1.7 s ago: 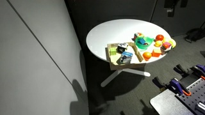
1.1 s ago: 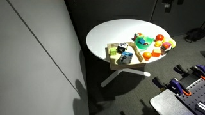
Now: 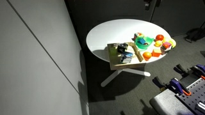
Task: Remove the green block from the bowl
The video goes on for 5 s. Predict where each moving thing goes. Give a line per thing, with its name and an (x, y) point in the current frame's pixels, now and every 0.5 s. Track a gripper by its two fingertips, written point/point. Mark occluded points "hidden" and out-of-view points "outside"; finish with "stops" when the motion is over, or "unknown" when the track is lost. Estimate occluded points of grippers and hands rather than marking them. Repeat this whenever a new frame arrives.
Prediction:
gripper: (158, 7)/(148, 10) (154, 11)/(145, 14) (153, 11)/(144, 14) (153, 13)/(144, 16) (151, 17)/(142, 20) (148, 23)/(140, 26) (149, 27)/(141, 30) (151, 31)/(143, 34) (152, 33)/(144, 37) (149, 34)/(142, 38) (148, 35)/(141, 38)

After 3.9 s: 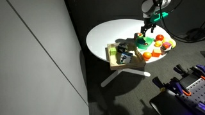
gripper: (152, 33)/(145, 36) (149, 34)/(142, 38) (148, 34)/(141, 38) (148, 35)/(141, 39) (147, 35)/(140, 39) (147, 36)/(141, 40) (147, 37)/(141, 41) (146, 38)/(140, 42) (144, 40)/(140, 43) (144, 40)/(140, 42) (144, 36)/(141, 38)

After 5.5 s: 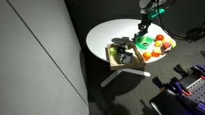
blue block: (143, 33) (149, 31) (155, 31) (156, 33) (156, 34) (155, 33) (154, 33) (152, 33) (151, 33) (147, 33) (143, 32)
gripper: (146, 31)/(142, 33) (153, 28)/(148, 30) (159, 29)/(154, 31) (160, 32)/(156, 34) (160, 33)/(155, 35) (159, 31)/(154, 33) (157, 30)/(153, 32) (156, 31)/(151, 33) (155, 32)/(151, 34) (156, 30)/(149, 34) (156, 30)/(149, 33)

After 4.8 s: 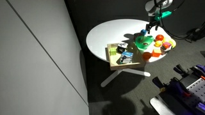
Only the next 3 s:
gripper: (156, 30)/(149, 34) (155, 29)/(148, 32) (155, 28)/(148, 31) (156, 29)/(148, 31) (157, 30)/(148, 32) (161, 28)/(151, 31) (166, 25)/(155, 28)

